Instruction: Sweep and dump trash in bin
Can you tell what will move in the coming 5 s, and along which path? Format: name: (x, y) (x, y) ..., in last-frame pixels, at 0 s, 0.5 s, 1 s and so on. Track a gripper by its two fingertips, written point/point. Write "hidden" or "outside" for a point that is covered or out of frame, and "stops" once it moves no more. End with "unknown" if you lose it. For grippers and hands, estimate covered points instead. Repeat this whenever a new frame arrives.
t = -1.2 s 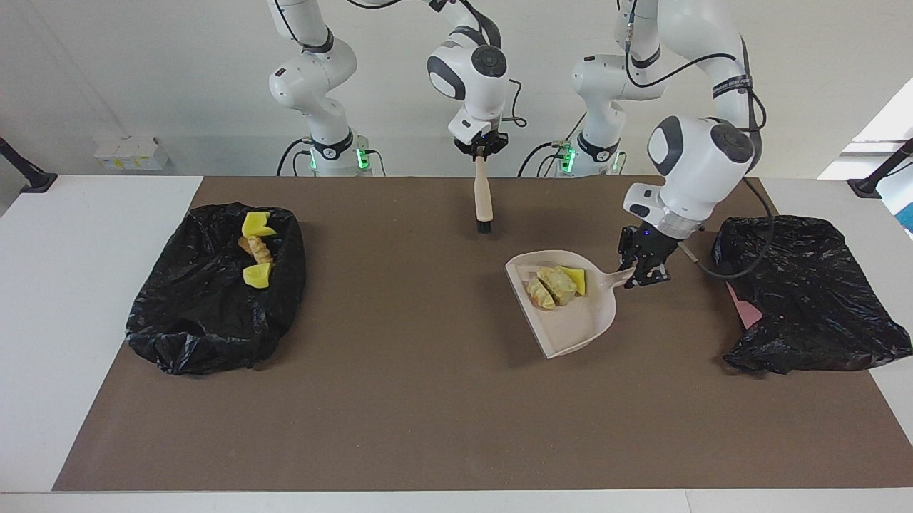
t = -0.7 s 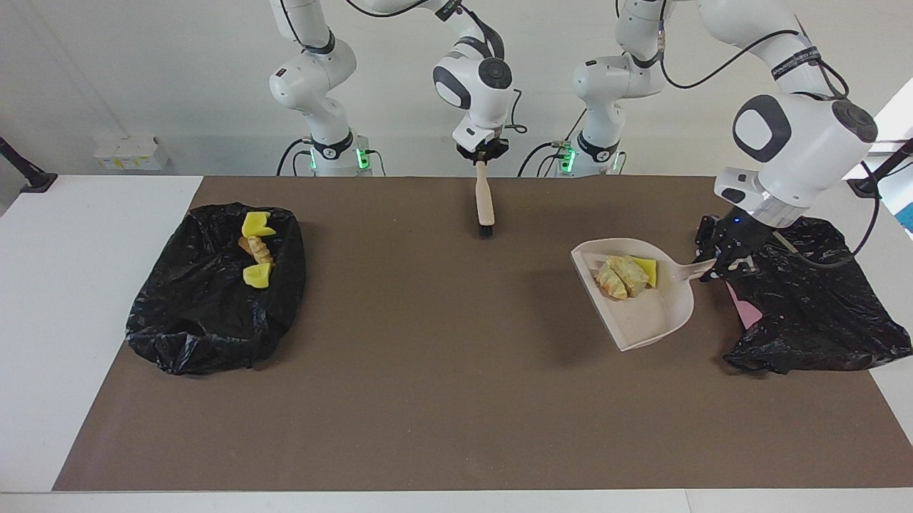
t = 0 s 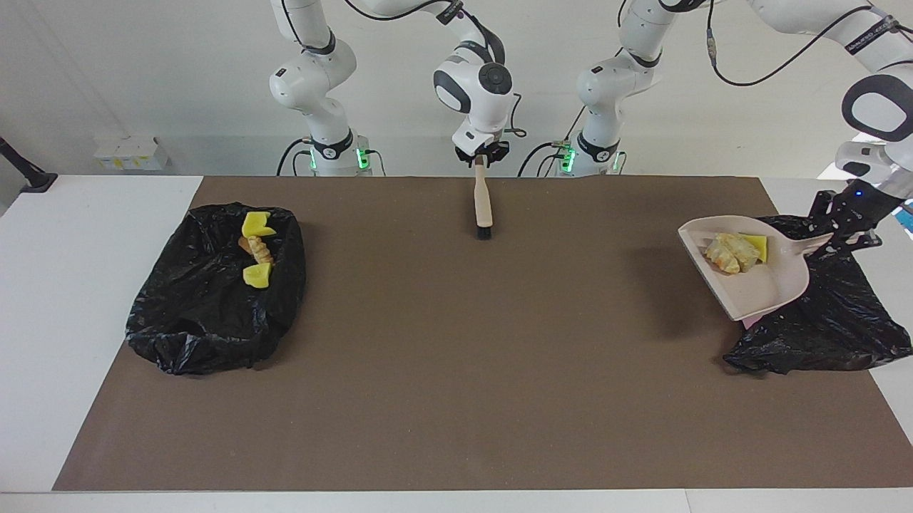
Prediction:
pale pink dustpan: (746, 265) (824, 262) (844, 269) (852, 271) (863, 263) (873, 257) (872, 256) (830, 262) (782, 266) (682, 282) (618, 282)
small orange-tan scrap: (720, 256) (794, 259) (789, 279) (772, 295) (770, 294) (769, 294) (769, 294) (769, 294) hidden (769, 294) (769, 294)
large tan scrap: (739, 251) (812, 248) (805, 267) (783, 284) (788, 282) (790, 281) (790, 281) (790, 281) hidden (790, 281) (790, 281)
yellow scrap: (756, 247) (835, 239) (834, 250) (816, 263) (825, 259) (829, 268) (822, 286) hidden hidden (822, 286) (822, 286)
robot's left gripper: (838, 235)/(848, 246) (899, 226)/(910, 237) outside outside outside outside outside (902, 211)/(912, 224) (809, 222)/(820, 234) (732, 225)/(745, 235) (649, 220)/(663, 228)
robot's right gripper: (469, 167)/(493, 167) (453, 188)/(488, 190) (396, 189)/(436, 188) (337, 187)/(381, 187) (302, 184)/(349, 188) (283, 190)/(330, 198) (283, 189)/(330, 198) (272, 191)/(320, 199) (259, 192)/(308, 200) stops

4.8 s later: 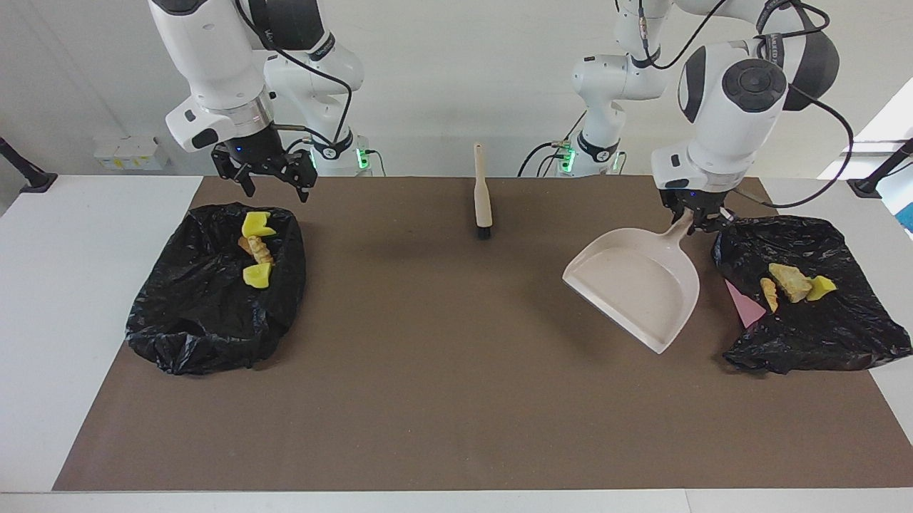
pale pink dustpan: (636, 282) (580, 281) (565, 285) (509, 317) (491, 315) stops
robot's left gripper: (676, 222)/(690, 231) (602, 217)/(616, 223) (555, 232)/(569, 236) (502, 261)/(515, 262) (482, 264)/(495, 265) (495, 272)/(534, 270) (571, 278)/(613, 278) (656, 265)/(701, 265) (702, 229)/(751, 233) (704, 204)/(755, 208) (706, 195)/(758, 201)

